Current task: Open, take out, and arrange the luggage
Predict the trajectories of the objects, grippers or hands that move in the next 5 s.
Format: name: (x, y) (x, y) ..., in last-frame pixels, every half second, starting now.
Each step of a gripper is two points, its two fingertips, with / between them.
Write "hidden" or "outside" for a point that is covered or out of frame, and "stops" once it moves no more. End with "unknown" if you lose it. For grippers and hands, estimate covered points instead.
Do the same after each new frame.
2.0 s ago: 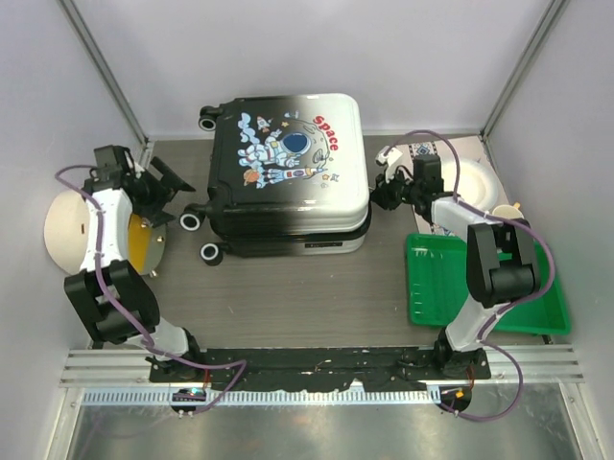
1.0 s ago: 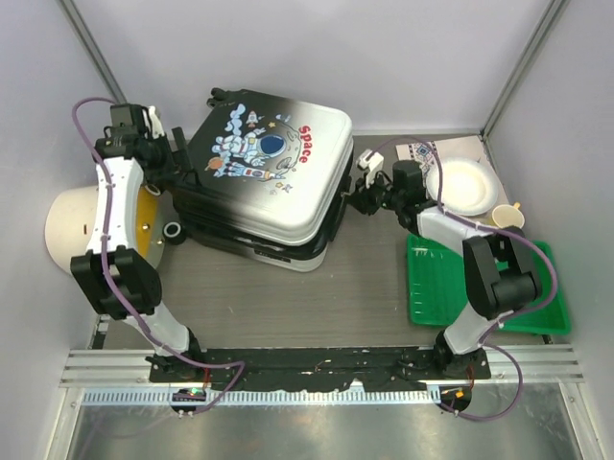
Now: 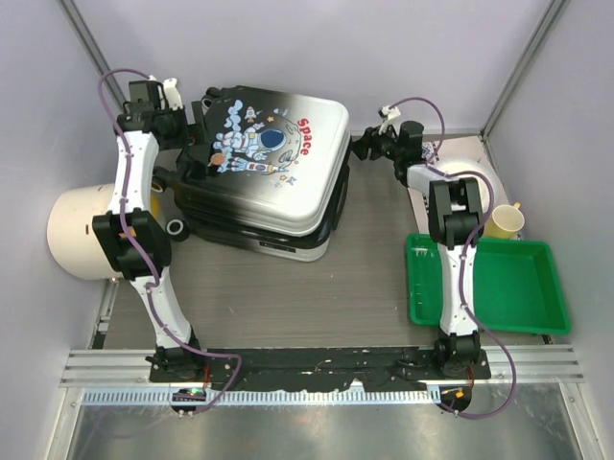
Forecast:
black and white space-print suitcase: (262, 174) (262, 174) (266, 177) (272, 182) (279, 188) (287, 185) (296, 181) (296, 182) (294, 184) stops
robot's left gripper: (182, 146)/(210, 141) (182, 157)/(209, 150) (179, 176)/(205, 169) (156, 189)/(179, 174) (187, 230)/(209, 214) (188, 186)/(209, 171) (188, 221)/(208, 209) (203, 216)/(219, 210) (174, 171)/(199, 162) (190, 166)/(215, 164) (198, 168)/(222, 168)
robot's right gripper: (348, 145)/(359, 140) (360, 158)/(365, 166) (342, 174)/(344, 181) (338, 181)/(338, 184) (351, 206)/(352, 209) (378, 199)/(387, 199) (405, 126)/(415, 128) (365, 162)/(374, 161) (372, 193)/(383, 191) (377, 241)/(389, 230) (364, 241)/(365, 239)

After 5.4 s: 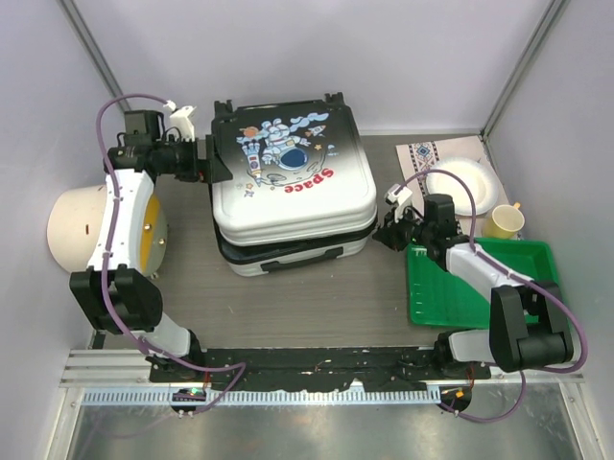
black and white space-print suitcase: (293, 186) (295, 183) (295, 182) (295, 182) (292, 181) (286, 173) (298, 174) (308, 176) (308, 176) (309, 177) (307, 193)
robot's left gripper: (207, 174)/(231, 175) (287, 244)/(288, 270) (311, 259)/(313, 281) (317, 254)/(319, 269) (304, 258)/(304, 258) (299, 251)/(299, 251) (308, 222)/(314, 252) (231, 107)/(260, 109) (218, 85)/(236, 84) (219, 84)/(232, 89) (217, 135)/(219, 137)
robot's right gripper: (376, 234)/(377, 233) (378, 226)/(380, 224) (378, 225)/(380, 224) (378, 226)/(380, 224) (378, 214)/(379, 213) (363, 196)/(364, 194) (375, 189)/(377, 188) (406, 154)/(428, 149) (410, 170)/(433, 170) (402, 201)/(423, 201) (396, 212)/(414, 213)

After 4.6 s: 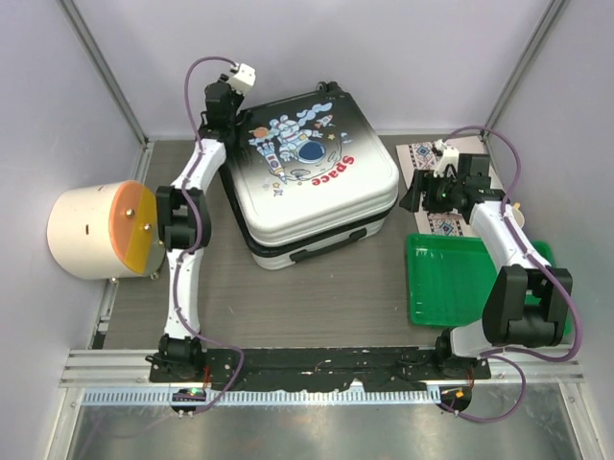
black and white space-print suitcase: (309, 177) (307, 197) (306, 179) (307, 179) (308, 179) (311, 179) (319, 174) (321, 167) (318, 154) (311, 133) (310, 131)
robot's left gripper: (222, 89)/(230, 92) (213, 145)/(216, 147) (211, 174)/(226, 178) (183, 177)/(208, 188) (210, 224)/(221, 242) (215, 223)/(217, 226) (217, 202)/(221, 205) (225, 148)/(229, 150) (207, 135)/(228, 139) (186, 177)/(212, 181) (233, 207)/(253, 224)
robot's right gripper: (401, 204)/(421, 204) (394, 213)/(412, 213) (372, 142)/(387, 143) (379, 148)/(397, 149) (382, 190)/(395, 192) (388, 210)/(389, 210) (392, 209)/(410, 208) (349, 215)/(361, 202) (317, 123)/(336, 109) (331, 49)/(361, 40) (341, 66)/(370, 56)

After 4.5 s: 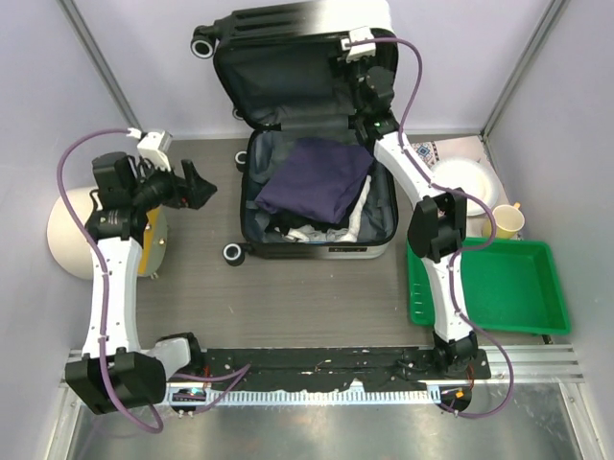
purple garment: (316, 180) (316, 183) (316, 185) (317, 188) (317, 188) (317, 188) (317, 188) (319, 182) (312, 170) (305, 161) (311, 163)
robot's left gripper: (189, 182)/(215, 187) (242, 209)/(260, 229) (290, 237)/(293, 259) (286, 259)/(286, 263) (290, 216)/(293, 234) (303, 207)/(305, 228) (310, 210)/(310, 230) (312, 213)/(312, 213) (304, 159)/(304, 160) (296, 140)/(296, 140) (292, 111)/(292, 111)
robot's right gripper: (335, 44)/(366, 35) (341, 67)/(370, 58) (348, 65)/(378, 55) (348, 101)/(376, 87) (354, 162)/(378, 152) (371, 160)/(396, 153) (380, 160)/(405, 154) (383, 160)/(408, 154) (378, 175)/(400, 163) (375, 192)/(396, 175) (373, 189)/(394, 173)

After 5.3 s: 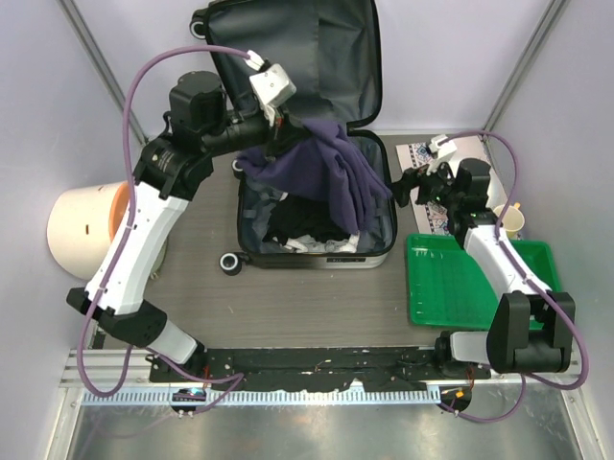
purple garment: (323, 172) (338, 228) (314, 218) (289, 203) (281, 202) (281, 202) (281, 202) (306, 184) (355, 174) (450, 251) (470, 273)
robot's left gripper: (310, 129)/(310, 130) (331, 188)/(331, 188) (278, 158)/(279, 158) (241, 167)/(242, 167) (237, 172)/(237, 172) (237, 172)/(237, 171) (236, 171)/(236, 171) (228, 154)/(228, 154) (295, 159)/(296, 159) (401, 246)/(401, 246) (428, 253)/(428, 253)
robot's right gripper: (390, 185)/(414, 174) (406, 193)/(432, 186) (398, 199)/(420, 198) (376, 192)/(392, 200) (334, 197)/(353, 202) (320, 198)/(337, 204) (319, 201)/(331, 207) (324, 181)/(327, 182) (401, 161)/(405, 161) (479, 233)/(484, 232) (506, 256)/(511, 255)

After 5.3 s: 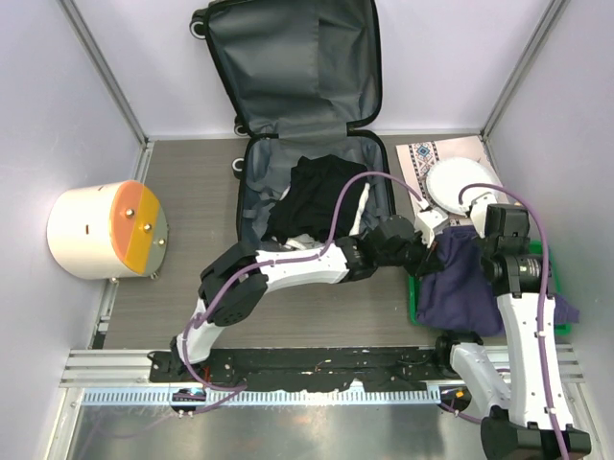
robot's left gripper: (442, 265)/(442, 265) (435, 263)/(435, 263) (419, 240)/(433, 251) (388, 195)/(406, 211) (302, 197)/(321, 209) (333, 177)/(353, 188) (341, 192)/(356, 200) (339, 200)/(339, 200) (332, 216)/(332, 216) (328, 213)/(328, 213) (323, 216)/(323, 216)
robot's right gripper: (516, 257)/(521, 255) (521, 266)/(526, 265) (513, 238)/(544, 231) (471, 292)/(491, 287) (462, 250)/(483, 247) (443, 199)/(460, 200) (432, 201)/(450, 203) (408, 192)/(424, 195) (369, 187)/(383, 195) (367, 191)/(386, 201) (344, 195)/(361, 208)

